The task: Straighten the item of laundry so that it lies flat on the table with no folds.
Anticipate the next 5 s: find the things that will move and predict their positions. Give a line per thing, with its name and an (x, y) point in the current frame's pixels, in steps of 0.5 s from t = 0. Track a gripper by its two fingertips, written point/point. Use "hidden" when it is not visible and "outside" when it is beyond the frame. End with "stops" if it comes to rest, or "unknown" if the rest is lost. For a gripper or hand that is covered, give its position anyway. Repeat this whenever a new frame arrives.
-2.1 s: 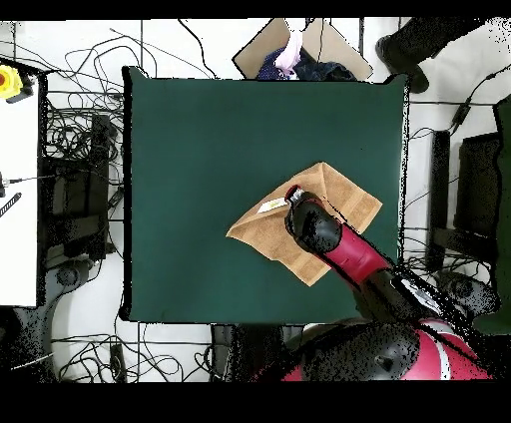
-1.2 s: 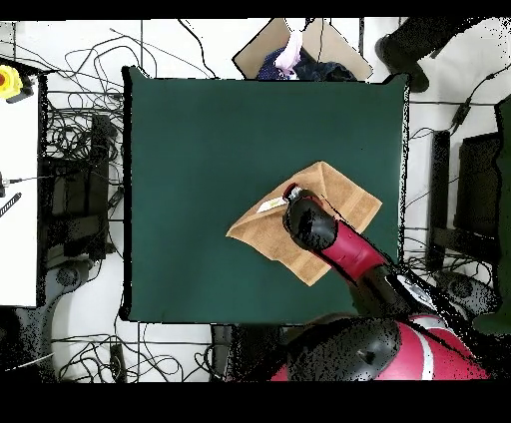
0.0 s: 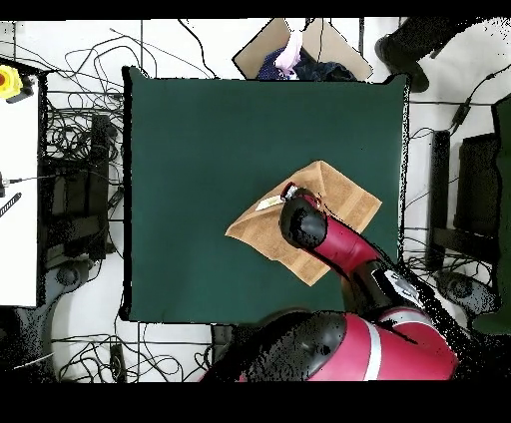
tan towel: (305, 221) (303, 219) (303, 217) (302, 207) (297, 195) (292, 186) (291, 188) stops
gripper: (301, 192)/(301, 192) (296, 181)/(296, 181) (296, 178)/(296, 178) (294, 170)/(294, 170) (286, 144)/(286, 144) (280, 145)/(280, 145) (255, 179)/(255, 179) (285, 181)/(285, 181) (305, 192)/(305, 192) (301, 206)/(301, 206) (303, 218)/(303, 218)

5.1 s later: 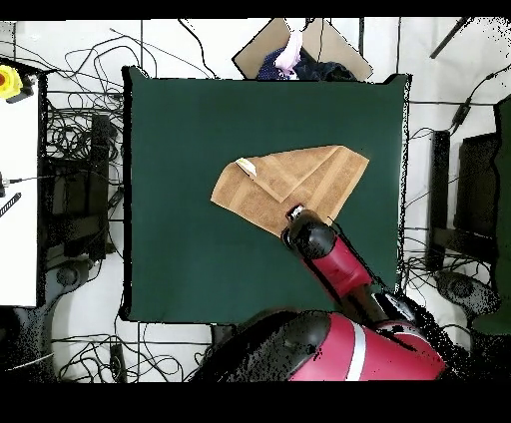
tan towel: (291, 192) (291, 192) (291, 192) (291, 192) (291, 192) (291, 192) (287, 202) (285, 216) (283, 223) stops
gripper: (303, 219)/(303, 219) (303, 219)/(303, 219) (303, 219)/(303, 219) (303, 219)/(303, 219) (303, 219)/(303, 219) (302, 220)/(302, 220) (294, 232)/(294, 232) (280, 264)/(280, 264) (265, 296)/(265, 296) (265, 296)/(265, 296) (288, 265)/(288, 265)

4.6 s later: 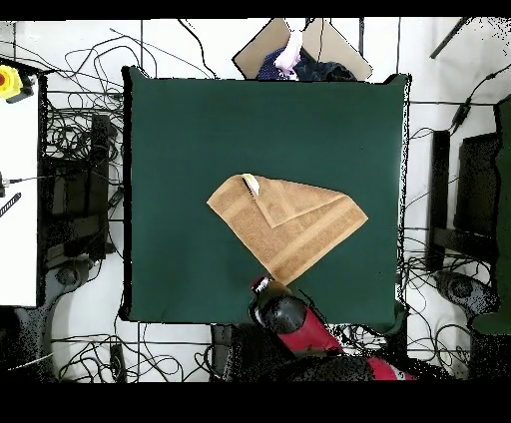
gripper: (268, 291)/(268, 291) (293, 258)/(293, 258) (308, 239)/(308, 239) (304, 217)/(313, 226) (299, 211)/(309, 221) (297, 209)/(307, 218) (297, 207)/(306, 216) (297, 203)/(306, 212) (291, 197)/(300, 206) (273, 197)/(283, 206) (280, 197)/(290, 206)

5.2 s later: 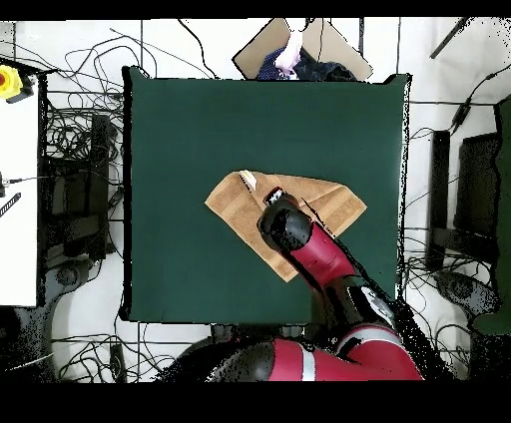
tan towel: (284, 216) (284, 216) (284, 216) (284, 216) (284, 216) (284, 217) (284, 217) (285, 216) (286, 215) (287, 211) (289, 194)
gripper: (281, 196)/(291, 206) (283, 199)/(292, 208) (283, 200)/(293, 210) (278, 208)/(288, 217) (279, 208)/(288, 217) (282, 209)/(283, 210) (283, 210)/(283, 210) (284, 208)/(284, 208) (284, 206)/(284, 206) (285, 202)/(285, 202) (288, 180)/(288, 180)

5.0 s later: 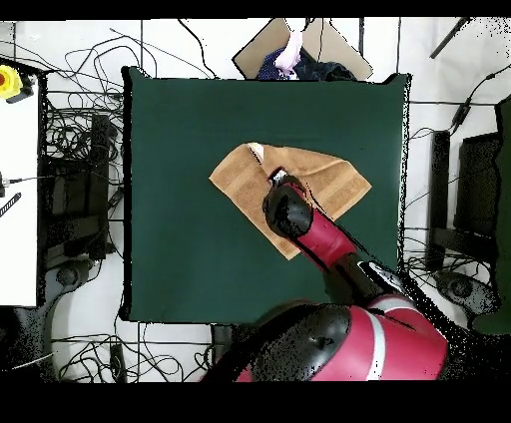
tan towel: (289, 192) (290, 186) (290, 186) (290, 185) (291, 173) (293, 160) (295, 155) stops
gripper: (287, 172)/(287, 172) (290, 150)/(290, 150) (291, 150)/(291, 150) (292, 142)/(292, 142) (295, 128)/(295, 128) (298, 113)/(298, 113) (292, 101)/(298, 108) (290, 98)/(299, 108) (290, 99)/(299, 109) (282, 119)/(292, 129) (300, 129)/(309, 139)

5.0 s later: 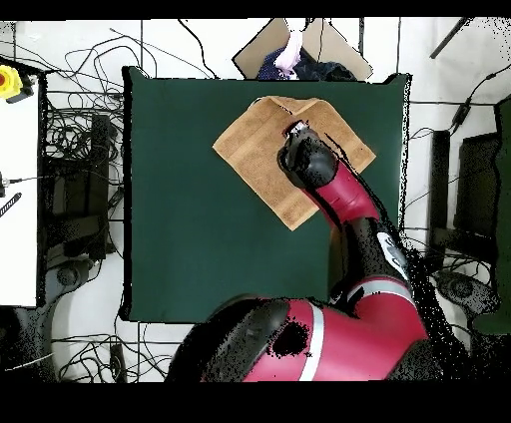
tan towel: (294, 156) (294, 156) (294, 156) (294, 157) (293, 159) (292, 161) (292, 162) (289, 174) (286, 185) (285, 198) (285, 214)
gripper: (300, 129)/(309, 139) (302, 135)/(311, 145) (295, 144)/(303, 154) (294, 149)/(303, 159) (292, 154)/(301, 164) (292, 156)/(301, 166) (290, 163)/(299, 172) (285, 176)/(294, 185) (282, 187)/(290, 198) (281, 200)/(289, 211) (282, 216)/(288, 227)

